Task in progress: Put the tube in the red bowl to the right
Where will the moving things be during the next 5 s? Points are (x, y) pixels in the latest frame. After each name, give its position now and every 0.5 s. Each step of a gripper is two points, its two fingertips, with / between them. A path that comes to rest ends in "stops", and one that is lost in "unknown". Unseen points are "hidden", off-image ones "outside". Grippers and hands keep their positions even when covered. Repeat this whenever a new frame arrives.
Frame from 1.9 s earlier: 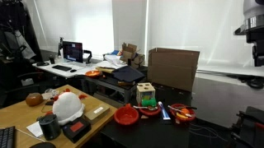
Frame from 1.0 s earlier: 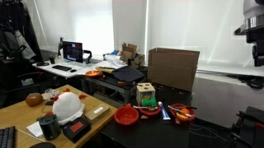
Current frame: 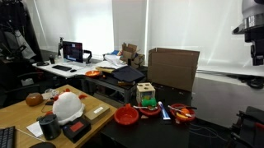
gripper: (255, 66)/(259, 65) (237, 65)/(240, 65) (208, 62)/(206, 63) (186, 65)/(180, 66) (176, 71)/(168, 72) (172, 78)/(163, 79) (171, 87)/(162, 88) (170, 92)/(161, 93) (168, 95)/(159, 95) (169, 96)/(160, 96) (167, 98)/(158, 98)

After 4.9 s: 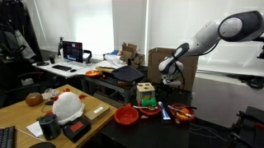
blue and white toothpaste tube: (164, 111) (164, 111) (164, 111) (164, 111) (164, 111) (166, 110) (167, 109) (165, 100) (162, 91) (172, 93) (190, 100)
gripper: (167, 98)/(158, 98) (168, 100)/(159, 100) (168, 102)/(159, 101) (167, 102)/(158, 102) (166, 105)/(157, 104) (163, 106)/(159, 105) (165, 104)/(161, 104) (165, 95)/(161, 95) (163, 86)/(160, 85) (168, 89)/(165, 87) (183, 98)/(180, 97)

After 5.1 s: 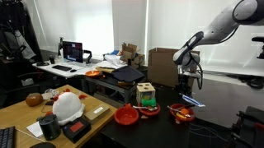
blue and white toothpaste tube: (193, 101) (195, 104) (195, 105) (193, 105) (190, 106) (191, 107) (191, 108) (190, 107) (190, 108) (189, 113) (189, 113)
gripper: (185, 99)/(182, 98) (186, 102)/(183, 103) (185, 103)/(183, 104) (181, 103)/(179, 104) (179, 106)/(178, 107) (181, 109)/(180, 110) (179, 107)/(178, 108) (178, 107)/(178, 107) (178, 106)/(178, 107) (178, 104)/(177, 106) (176, 95)/(175, 97)

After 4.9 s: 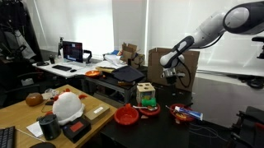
gripper: (176, 97)/(175, 99) (178, 85)/(176, 87) (196, 77)/(194, 80) (208, 71)/(207, 75) (206, 78)/(206, 82) (197, 83)/(197, 89) (188, 67)/(183, 73) (186, 49)/(180, 54) (189, 44)/(183, 47) (191, 44)/(184, 46) (192, 44)/(185, 46)

